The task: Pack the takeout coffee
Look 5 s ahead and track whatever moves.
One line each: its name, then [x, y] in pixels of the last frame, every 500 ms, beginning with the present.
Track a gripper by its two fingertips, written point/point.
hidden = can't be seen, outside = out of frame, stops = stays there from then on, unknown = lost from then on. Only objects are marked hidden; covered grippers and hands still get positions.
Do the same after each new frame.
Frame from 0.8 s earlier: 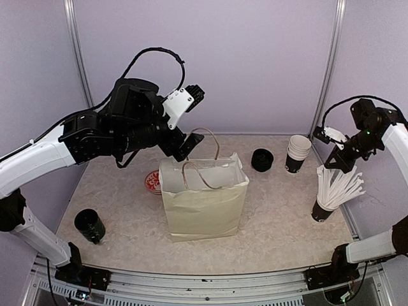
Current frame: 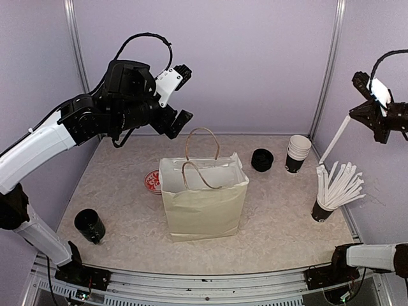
white paper-wrapped straw: [335, 139] [306, 132] [266, 131] [244, 162] [248, 137] [221, 144] [192, 168] hidden hidden hidden hidden
robot's left gripper: [166, 94]/[191, 117] [160, 90]/[187, 112] [139, 86]/[168, 104] [137, 102]/[165, 120] [134, 99]/[162, 117] [134, 106]/[162, 124] [135, 109]/[162, 127] [135, 105]/[163, 121] [129, 101]/[154, 105] [121, 105]/[142, 106] [122, 105]/[143, 107]
robot's right gripper: [351, 114]/[351, 113] [329, 97]/[329, 97] [295, 91]/[295, 91] [248, 117]/[248, 116] [268, 91]/[268, 91] [242, 111]/[242, 111] [202, 137]/[201, 136] [226, 157]/[221, 142] [303, 149]/[306, 142] [333, 154]/[340, 146] [333, 162]/[338, 156]

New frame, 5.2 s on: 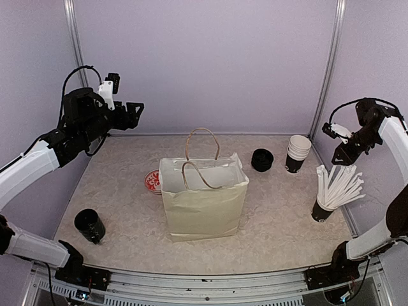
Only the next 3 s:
white paper-wrapped straw: [328, 187] [330, 175] [331, 150] [315, 122] [279, 117] [232, 139] [186, 167]
robot's left gripper: [121, 104]/[142, 106] [122, 105]/[143, 107] [120, 106]/[141, 107] [117, 107]/[138, 108] [114, 107]/[135, 108] [115, 109]/[136, 110] [115, 110]/[137, 112]
robot's right gripper: [333, 162]/[337, 158] [335, 158]/[336, 158] [355, 117]/[355, 117] [341, 80]/[341, 80] [307, 66]/[307, 66] [231, 94]/[231, 94] [197, 130]/[196, 128]

